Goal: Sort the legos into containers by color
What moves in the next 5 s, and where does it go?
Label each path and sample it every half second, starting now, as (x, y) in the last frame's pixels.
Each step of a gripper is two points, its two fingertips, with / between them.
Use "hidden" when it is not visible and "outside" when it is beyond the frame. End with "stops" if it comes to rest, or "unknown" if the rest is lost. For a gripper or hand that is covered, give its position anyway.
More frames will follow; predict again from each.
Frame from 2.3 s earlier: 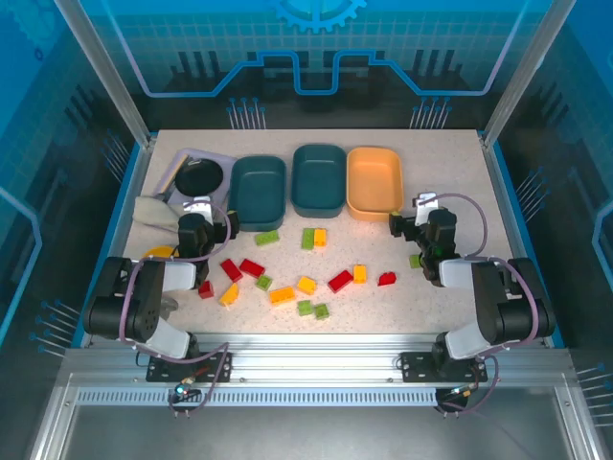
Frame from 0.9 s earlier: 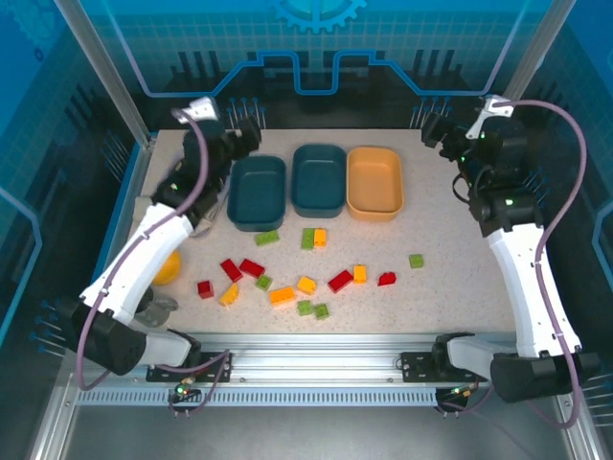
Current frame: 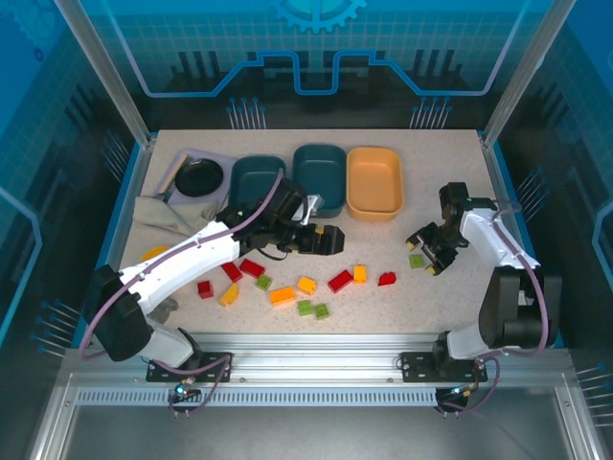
small green square lego: (416, 261) (416, 261) (416, 259) (386, 208) (370, 192) (369, 196) hidden hidden hidden hidden hidden
small red square lego: (205, 289) (205, 289) (205, 289) (205, 289) (205, 289) (205, 289) (205, 289) (205, 289) (206, 286) (219, 249) (239, 200)
robot's left gripper: (310, 245)/(340, 245) (318, 244)/(347, 245) (318, 243)/(348, 244) (307, 231)/(336, 227) (279, 206)/(307, 190) (256, 216)/(285, 198) (196, 291)/(219, 268) (195, 299)/(216, 278) (202, 293)/(214, 283) (208, 253)/(218, 244) (243, 203)/(254, 197)
robot's right gripper: (412, 250)/(426, 268) (411, 251)/(421, 268) (411, 255)/(418, 268) (391, 212)/(398, 217) (363, 193)/(370, 196) (361, 188)/(377, 195) (303, 200)/(320, 195) (285, 239)/(299, 232) (284, 238)/(297, 231) (287, 225)/(302, 219) (302, 200)/(317, 198)

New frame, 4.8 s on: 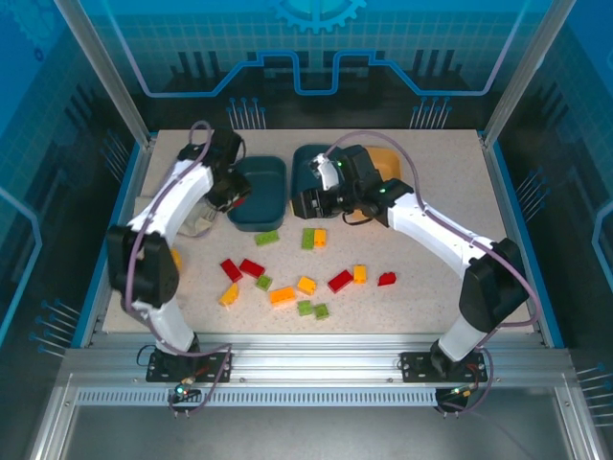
small yellow lego: (359, 274) (359, 274) (359, 274) (359, 274) (357, 274) (359, 277) (365, 270) (395, 218) (336, 192) (321, 190) (317, 190)
robot's left gripper: (231, 206)/(242, 199) (245, 210)/(260, 203) (244, 191)/(266, 178) (255, 229)/(281, 219) (256, 243)/(281, 233) (256, 245)/(282, 235) (257, 245)/(282, 235) (252, 223)/(278, 213) (245, 215)/(273, 203) (236, 222)/(265, 208) (214, 250)/(239, 231)
robot's right gripper: (292, 207)/(307, 203) (312, 210)/(329, 208) (342, 232)/(359, 232) (354, 261)/(369, 262) (354, 268)/(370, 270) (353, 272)/(369, 274) (361, 264)/(370, 266) (392, 208)/(402, 210) (330, 182)/(339, 183) (314, 182)/(322, 184) (307, 172)/(324, 174)

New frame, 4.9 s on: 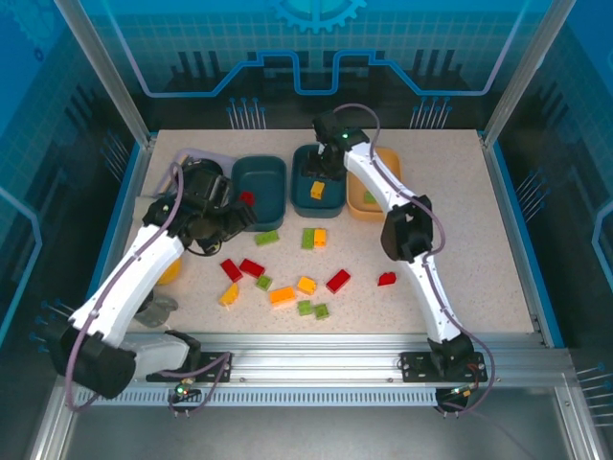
long red lego: (231, 270) (231, 270) (232, 271) (239, 249) (246, 226) (250, 213) stops
robot's left gripper: (222, 239)/(248, 221) (216, 272)/(236, 254) (224, 277)/(235, 267) (225, 230)/(233, 223) (240, 211)/(250, 205) (241, 218)/(253, 210) (242, 208)/(263, 196) (237, 234)/(263, 222) (233, 269)/(259, 261) (228, 274)/(254, 267) (228, 275)/(254, 267)
robot's right gripper: (306, 174)/(323, 177) (306, 211)/(323, 206) (310, 239)/(325, 231) (314, 225)/(330, 220) (319, 201)/(336, 199) (321, 205)/(338, 203) (327, 214)/(345, 211) (321, 261)/(340, 251) (311, 320)/(330, 300) (315, 325)/(333, 311) (323, 316)/(332, 310)

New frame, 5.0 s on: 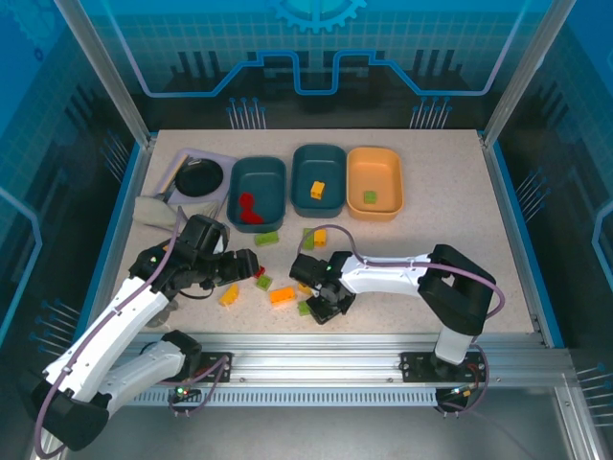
small green square lego: hidden hidden (371, 195) (366, 200) (362, 204) (359, 207) hidden hidden hidden (359, 207) hidden
curved yellow lego: (229, 295) (229, 295) (229, 295) (229, 295) (229, 295) (229, 295) (229, 295) (234, 297) (235, 296) (266, 223) (284, 204)
robot's left gripper: (228, 275)/(254, 267) (239, 261)/(265, 253) (250, 246)/(275, 236) (248, 246)/(273, 235) (243, 250)/(268, 238) (209, 305)/(236, 286) (220, 294)/(247, 287) (229, 294)/(246, 291) (234, 294)/(241, 293) (259, 212)/(266, 209) (308, 185)/(314, 184)
robot's right gripper: (323, 316)/(332, 310) (353, 222)/(363, 222) (363, 196)/(371, 198) (357, 200)/(368, 203) (355, 198)/(370, 201) (304, 228)/(323, 219) (306, 248)/(325, 238) (306, 247)/(325, 238) (307, 246)/(325, 237) (345, 188)/(364, 189) (352, 176)/(371, 181)

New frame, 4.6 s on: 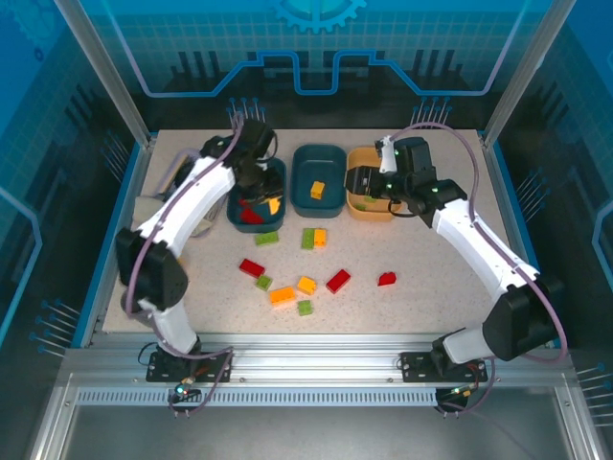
curved yellow lego: (274, 204) (287, 204) (300, 203) (313, 203) stops
small green square lego: (305, 308) (305, 308) (305, 308) (305, 308) (305, 308) hidden hidden hidden (375, 195) (377, 200) hidden
robot's left gripper: (271, 199)/(277, 197) (308, 189)/(314, 187) (304, 198)/(315, 196) (300, 176)/(319, 169) (239, 251)/(264, 242) (225, 283)/(249, 274) (218, 291)/(243, 283) (238, 276)/(261, 268) (274, 233)/(296, 224) (280, 230)/(302, 221) (272, 235)/(295, 226)
robot's right gripper: (348, 179)/(367, 181) (352, 176)/(371, 181) (353, 181)/(372, 186) (346, 200)/(367, 198) (311, 298)/(328, 280) (296, 324)/(320, 310) (302, 315)/(313, 310) (320, 264)/(330, 262) (366, 190)/(376, 192) (371, 199)/(383, 202) (366, 198)/(383, 202)

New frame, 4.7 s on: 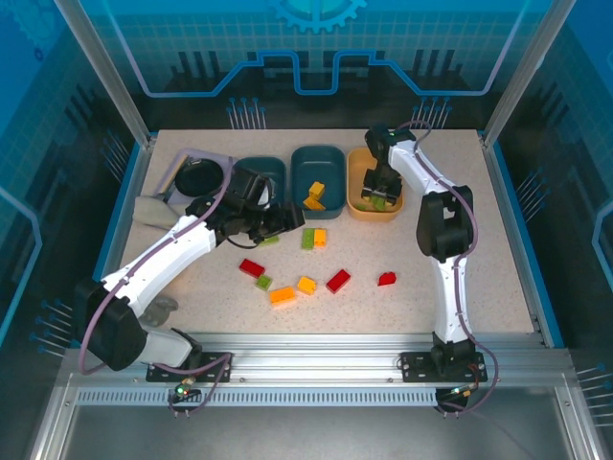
long red lego: (252, 268) (252, 268) (252, 268) (253, 268) (257, 234) (262, 208) stops
robot's left gripper: (278, 231)/(301, 222) (253, 248)/(277, 236) (239, 278)/(257, 257) (247, 276)/(258, 264) (248, 256)/(256, 249) (263, 195)/(272, 192) (255, 206)/(267, 203) (249, 195)/(268, 189) (212, 252)/(234, 238) (197, 271)/(220, 254) (194, 277)/(217, 261)
robot's right gripper: (370, 200)/(384, 204) (348, 185)/(369, 188) (304, 254)/(323, 243) (303, 256)/(320, 245) (305, 249)/(322, 240) (305, 204)/(323, 201) (305, 203)/(322, 200) (297, 222)/(317, 214) (258, 267)/(287, 249) (254, 257)/(284, 244) (251, 252)/(280, 243)

